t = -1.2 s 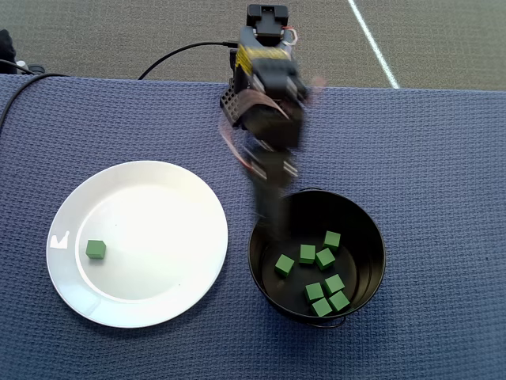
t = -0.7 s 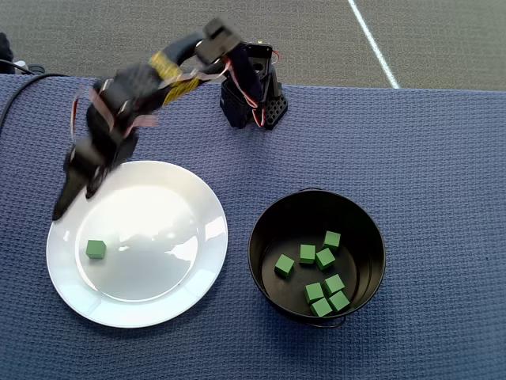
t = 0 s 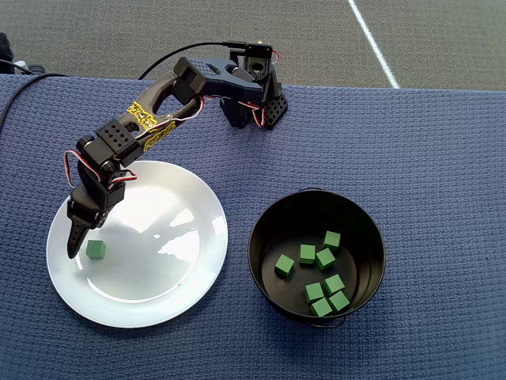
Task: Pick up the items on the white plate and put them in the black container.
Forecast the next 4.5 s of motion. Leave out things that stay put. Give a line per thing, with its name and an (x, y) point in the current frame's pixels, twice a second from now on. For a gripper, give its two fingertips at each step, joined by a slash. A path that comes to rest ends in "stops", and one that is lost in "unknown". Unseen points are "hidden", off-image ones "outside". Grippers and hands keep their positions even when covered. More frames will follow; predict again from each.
green cube: (96, 249) (96, 249) (95, 239) (94, 232) (135, 224) (292, 214) (316, 244) (313, 252) stops
black robot gripper: (71, 257)/(99, 225) (92, 269)/(105, 238) (92, 252)/(101, 232) (91, 243)/(99, 227) (137, 235)/(140, 216) (306, 218)/(288, 201) (343, 240)/(313, 219) (325, 222)/(288, 206) (302, 193)/(260, 182) (280, 163)/(232, 159)

